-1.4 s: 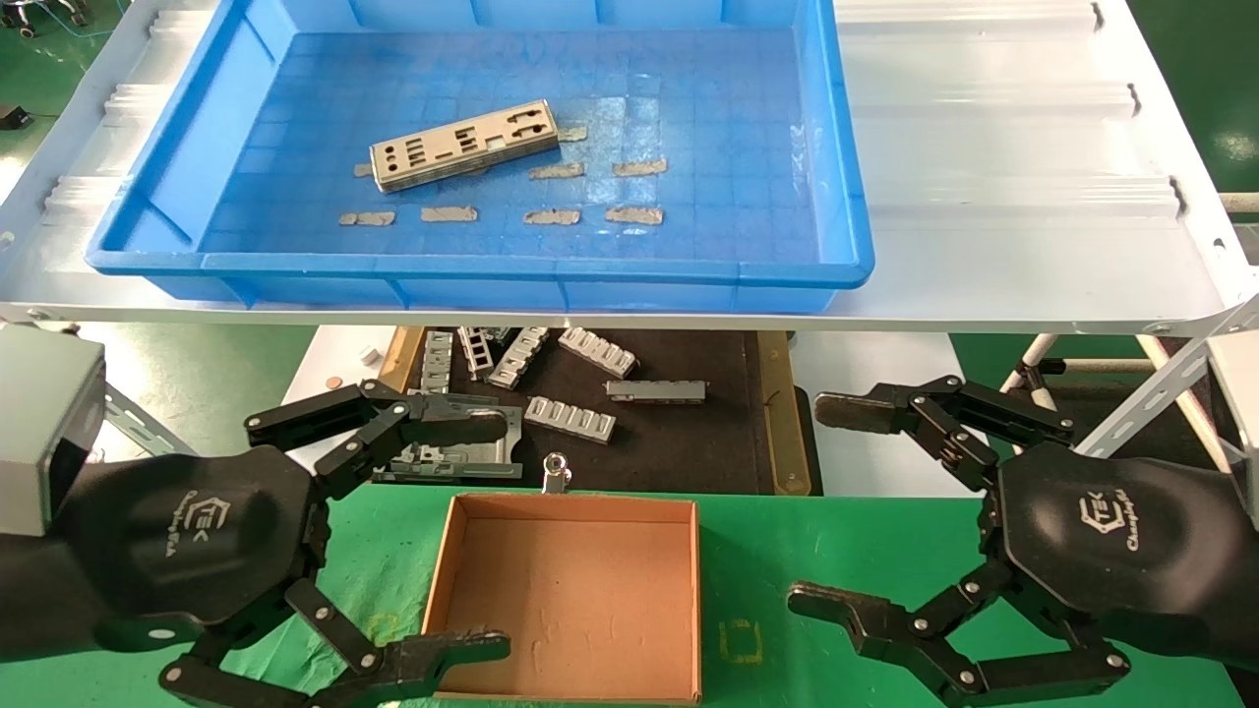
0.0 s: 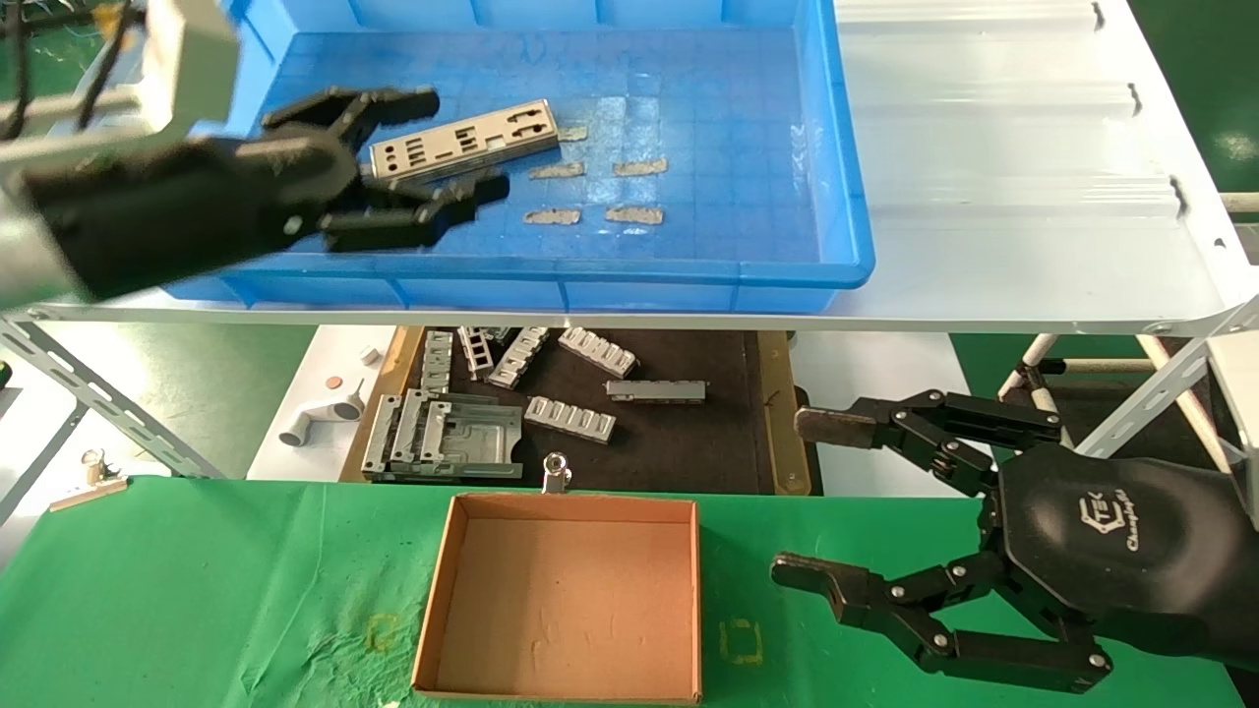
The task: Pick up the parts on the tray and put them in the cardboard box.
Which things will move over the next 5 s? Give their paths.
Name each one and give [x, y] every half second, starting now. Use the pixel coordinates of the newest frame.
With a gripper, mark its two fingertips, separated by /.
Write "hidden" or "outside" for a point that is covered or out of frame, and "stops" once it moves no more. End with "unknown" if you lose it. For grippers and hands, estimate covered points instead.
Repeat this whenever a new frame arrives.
metal I/O shield plate: [464, 144] [464, 144] [464, 144] [464, 144] [447, 128] [435, 125] [433, 127] [432, 132] [430, 131] [427, 128] [431, 118]
stack of metal I/O shield plates: [466, 149] [466, 149] [466, 149] [466, 149] [449, 135] [437, 132] stops
left gripper: [437, 102]/[506, 185] [441, 101]/[508, 179] [445, 99]/[511, 172] [445, 96]/[510, 161] [441, 94]/[488, 138] [439, 90]/[479, 124] [438, 90]/[479, 125] [432, 91]/[482, 131] [415, 79]/[478, 126] [422, 83]/[471, 116] [434, 73]/[472, 103]
right gripper: [797, 423]/[773, 570] [788, 442]/[772, 544] [778, 462]/[770, 517] [771, 478]/[769, 496] stops

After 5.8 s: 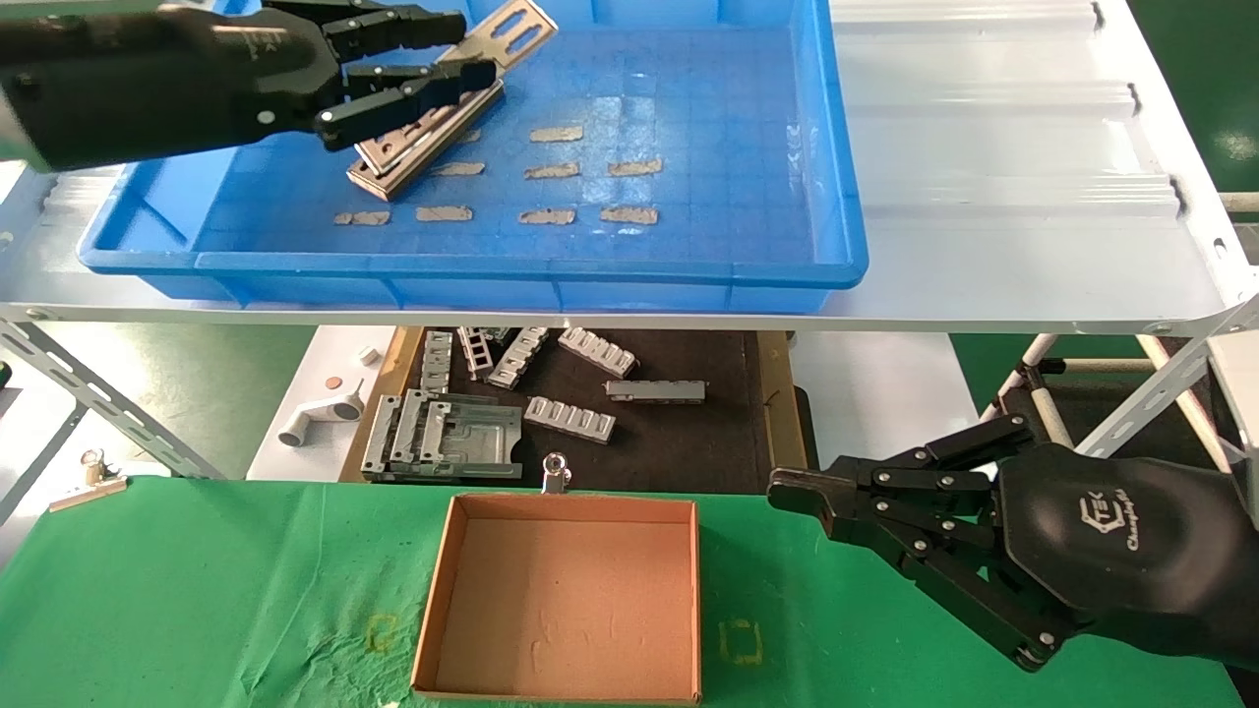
metal I/O shield plate: [454, 87] [480, 225] [490, 564] [529, 586] [563, 598] [569, 581] stops
left gripper: [464, 28]/[496, 73] [508, 164]/[516, 239] [539, 519]/[521, 608] [574, 550]/[564, 621] [602, 568]/[599, 624] [603, 538]/[600, 602] [600, 507]/[602, 605] [594, 473]/[607, 600] [576, 439]/[598, 586] [549, 425]/[569, 595] [525, 426]/[536, 623]
right gripper: [771, 478]/[769, 496] [771, 478]/[769, 496] [771, 478]/[769, 496] [771, 478]/[769, 496] [771, 478]/[769, 496] [771, 478]/[769, 496] [772, 476]/[769, 497] [777, 460]/[766, 516] [792, 432]/[771, 554] [807, 416]/[781, 583] [813, 412]/[786, 590]

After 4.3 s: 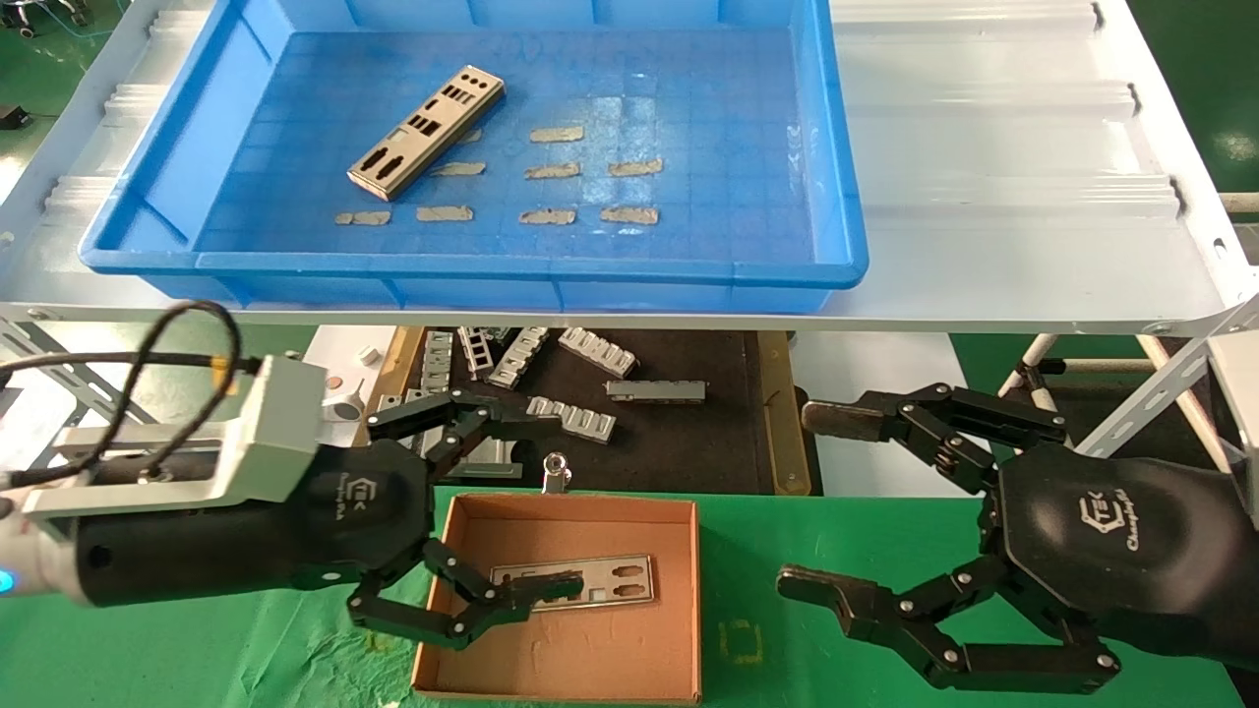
left gripper: [559, 425]/[582, 584] [535, 426]/[550, 612] [511, 426]/[517, 640] [503, 427]/[505, 649] stops

